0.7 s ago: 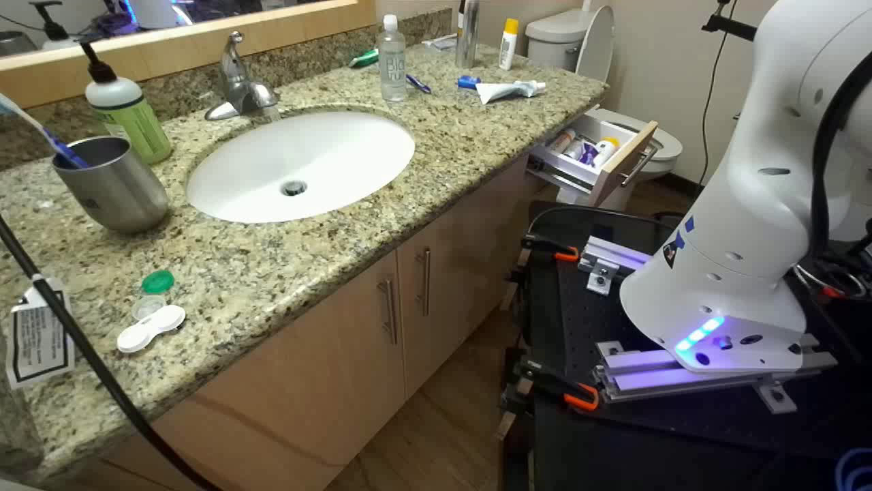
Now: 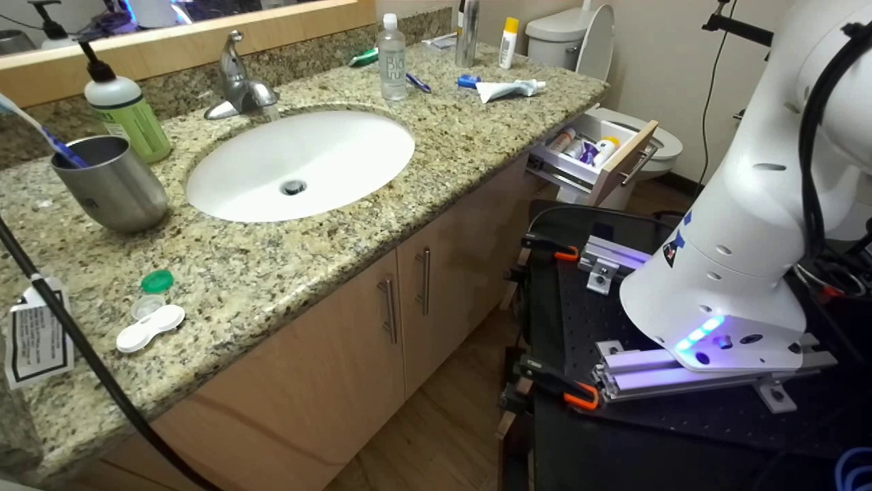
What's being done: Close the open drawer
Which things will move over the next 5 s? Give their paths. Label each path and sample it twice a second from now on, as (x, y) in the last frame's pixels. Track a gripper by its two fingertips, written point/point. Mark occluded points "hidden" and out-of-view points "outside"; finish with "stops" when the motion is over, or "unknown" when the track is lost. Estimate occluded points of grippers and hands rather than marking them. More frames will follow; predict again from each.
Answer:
wooden drawer with metal handle: (593, 154) (593, 154) (593, 154) (593, 154) (593, 154) (593, 154) (593, 154) (593, 154) (587, 153) (581, 151) (560, 147)
gripper: outside (561, 66)/(527, 51) (555, 74)/(516, 63) (610, 110)/(569, 110) (675, 109)/(630, 114) (683, 118)/(637, 123) (712, 140)/(664, 144) (698, 145)/(651, 147) (686, 154)/(640, 157) (666, 153)/(622, 151) (637, 146)/(599, 138)

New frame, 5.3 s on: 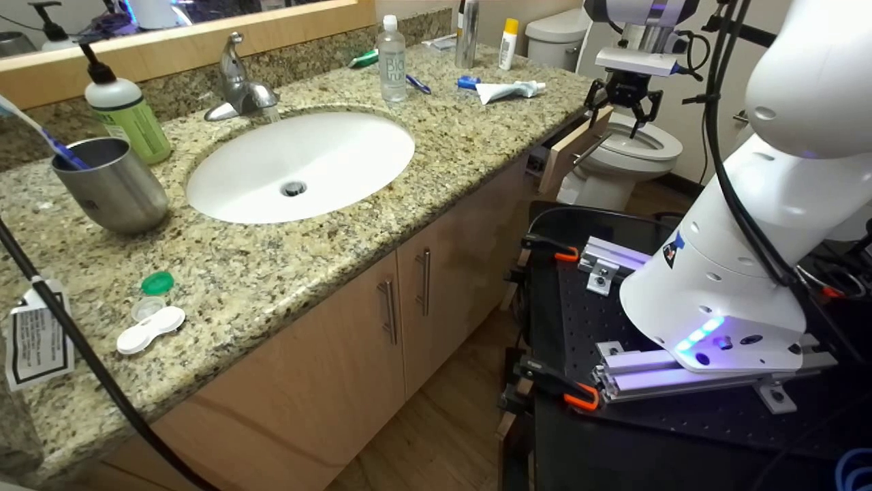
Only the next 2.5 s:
wooden drawer with metal handle: (553, 145) (553, 145) (553, 145) (546, 143) (538, 140) (534, 139)
gripper: (632, 137)/(594, 129) (631, 132)/(594, 122) (658, 148)/(616, 145) (652, 158)/(611, 155) (624, 162)/(588, 157) (634, 155)/(598, 148)

